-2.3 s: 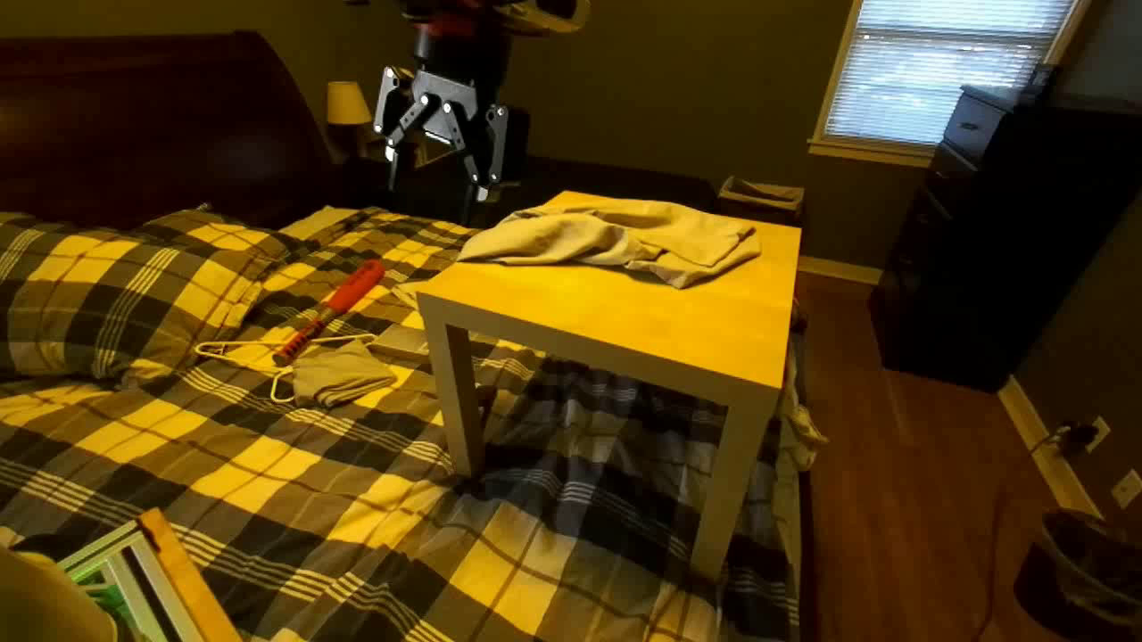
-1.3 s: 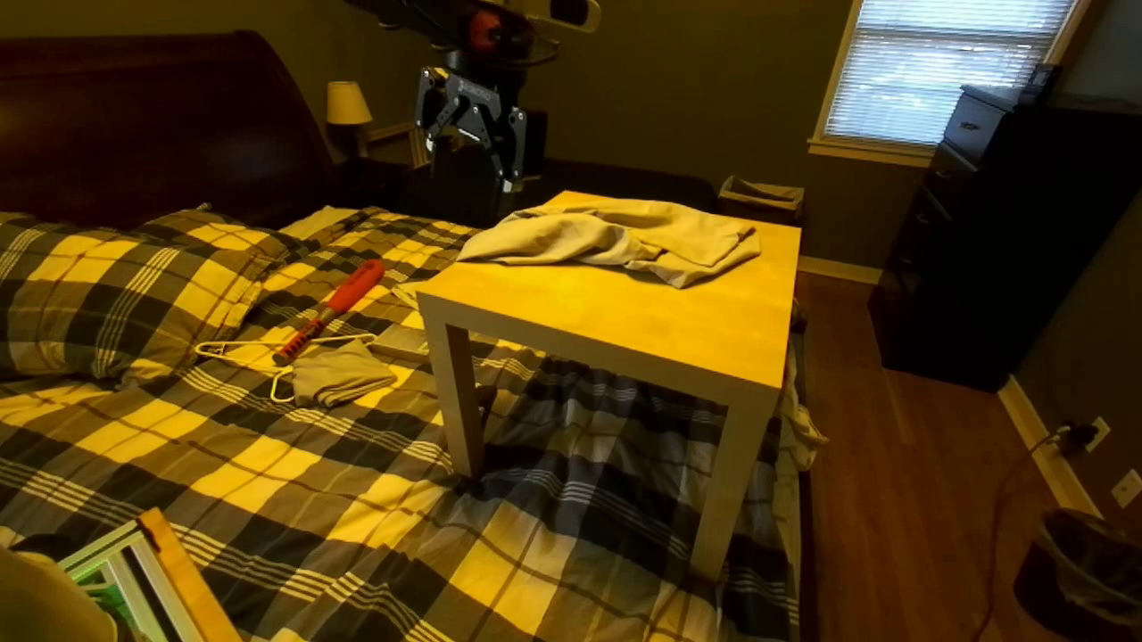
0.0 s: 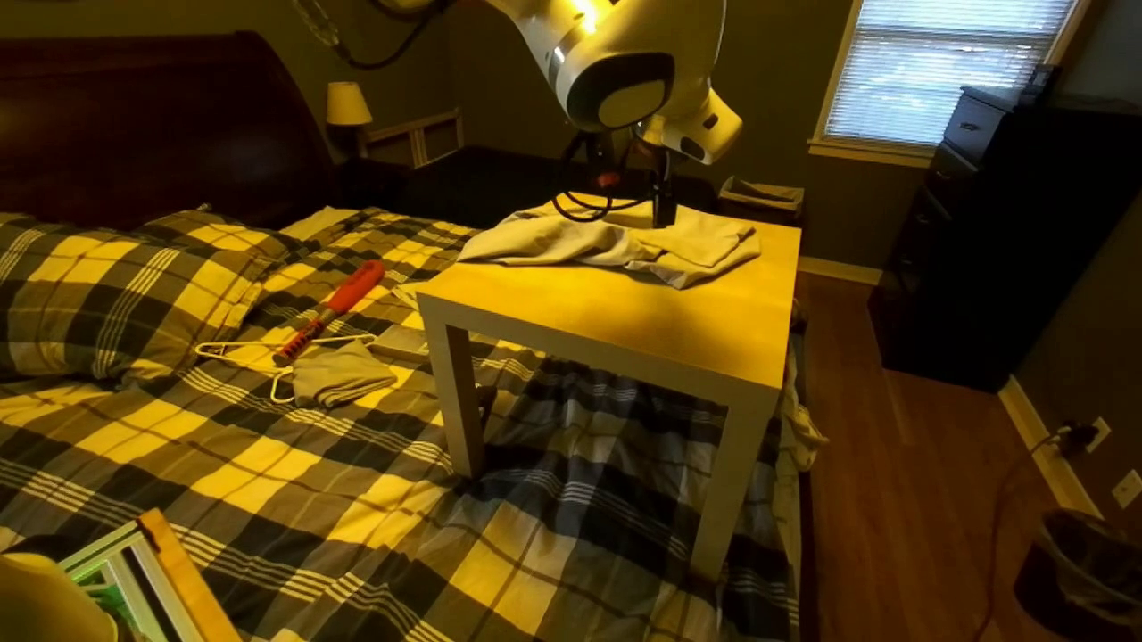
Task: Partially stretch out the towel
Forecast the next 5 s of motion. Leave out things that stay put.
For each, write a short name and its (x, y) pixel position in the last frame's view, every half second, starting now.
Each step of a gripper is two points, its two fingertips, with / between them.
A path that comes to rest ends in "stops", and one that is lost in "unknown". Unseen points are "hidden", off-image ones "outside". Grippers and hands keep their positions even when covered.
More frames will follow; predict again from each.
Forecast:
gripper: (661, 227)/(653, 183) (669, 242)/(664, 198) (670, 240)/(665, 196) (677, 249)/(673, 206) (691, 260)/(689, 217) (709, 269)/(709, 226) (712, 264)/(713, 228) (715, 256)/(716, 230) (718, 245)/(718, 238) (717, 219)/(717, 218) (704, 167)/(704, 166)

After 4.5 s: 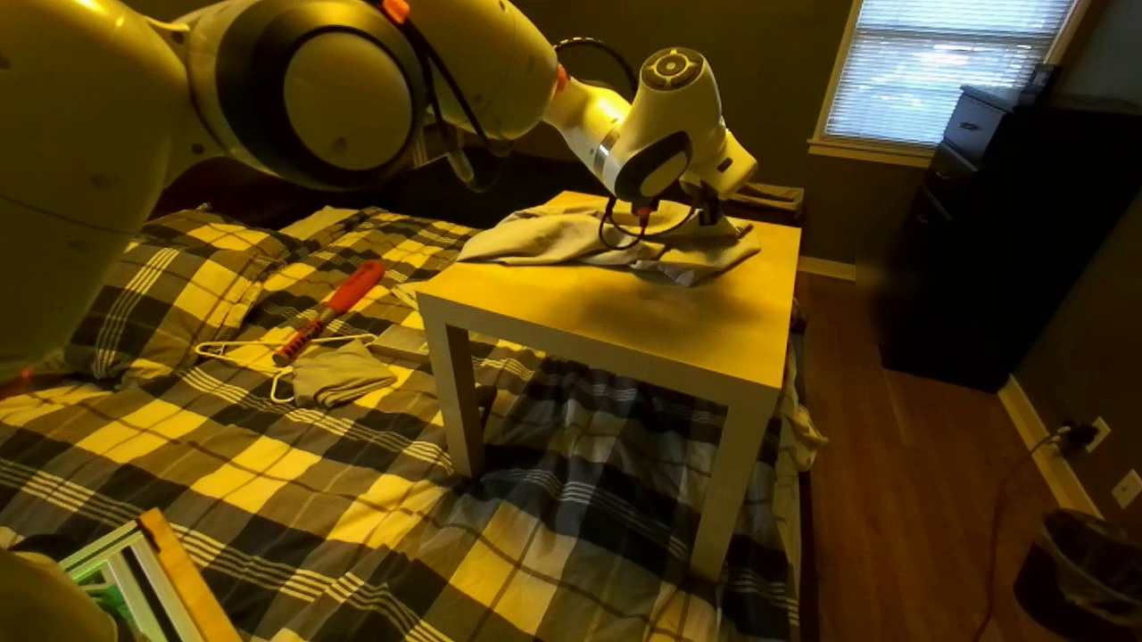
gripper: (716, 215)/(716, 214) (703, 164)/(703, 164) (679, 130)/(679, 129) (670, 128)/(670, 128) (656, 134)/(656, 133) (623, 142)/(623, 141) (639, 161)/(641, 138) (696, 189)/(694, 151) (716, 218)/(707, 190) (714, 258)/(694, 237) (703, 280)/(683, 258)

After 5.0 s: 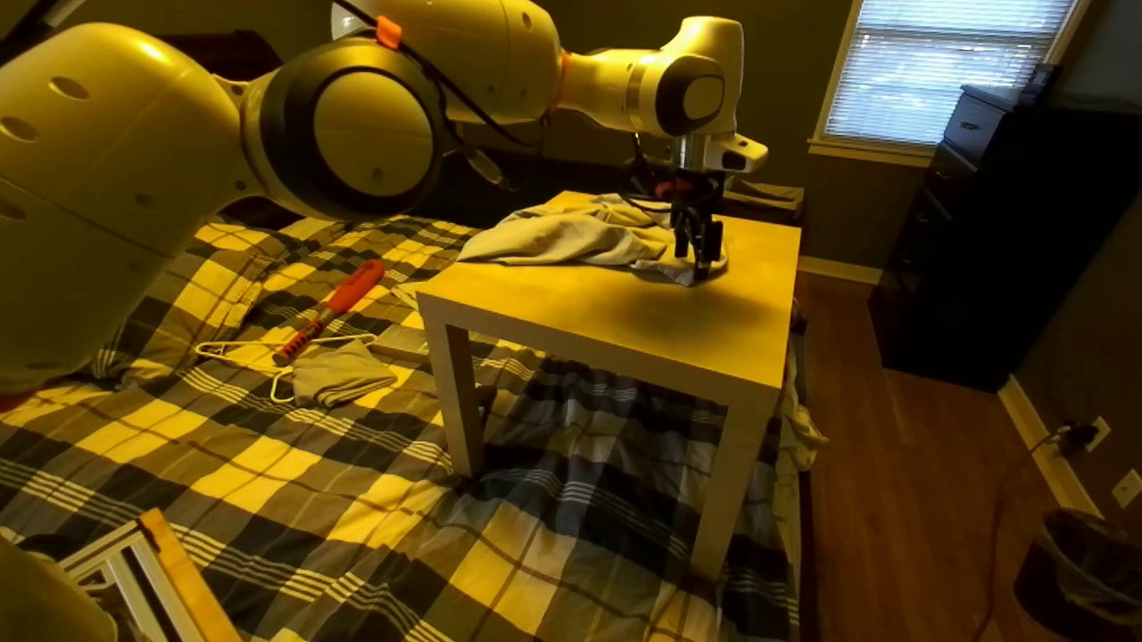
light grey towel: (605, 237) (605, 237) (605, 237) (610, 255) (616, 274) (621, 291) stops
gripper: (703, 280)/(683, 258) (689, 279)/(683, 269) (689, 270)/(689, 270) (734, 302)/(734, 302) (762, 343)/(762, 342) (767, 370)/(767, 369) (751, 349)/(744, 343) (702, 267)/(693, 249) (637, 233)/(642, 206) (638, 242)/(651, 214) (636, 234)/(653, 206)

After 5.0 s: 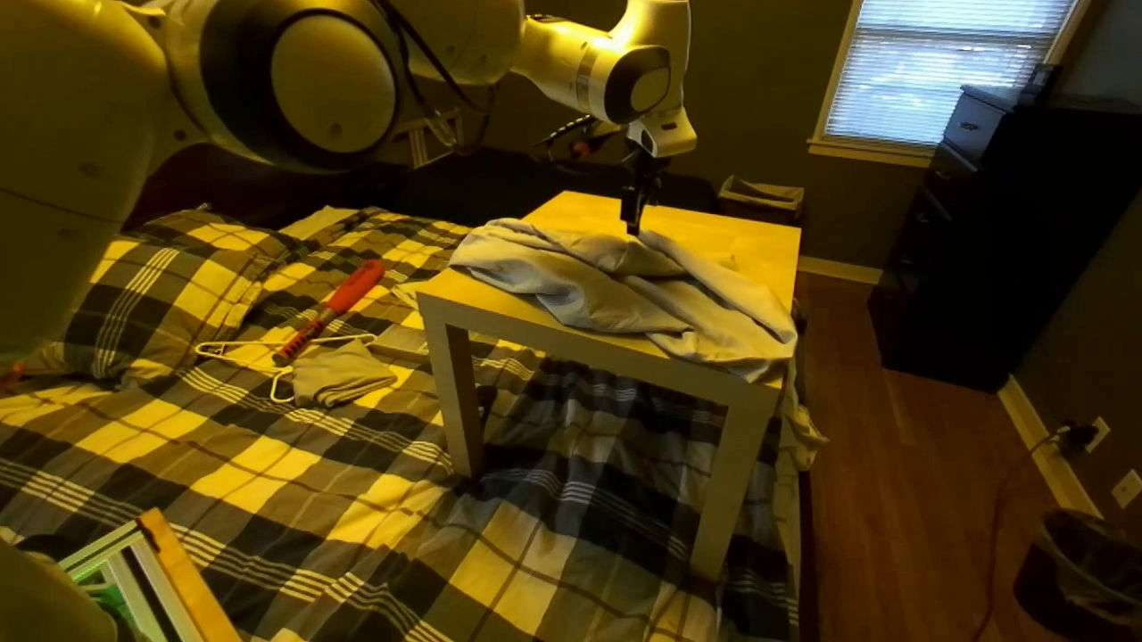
gripper: (636, 234)/(653, 206) (636, 240)/(653, 220) (649, 243)/(653, 238) (678, 220)/(678, 219) (734, 208)/(734, 207) (784, 219)/(785, 218) (833, 230)/(834, 230) (772, 223)/(794, 199) (713, 201)/(744, 163) (699, 189)/(721, 154) (688, 186)/(697, 154)

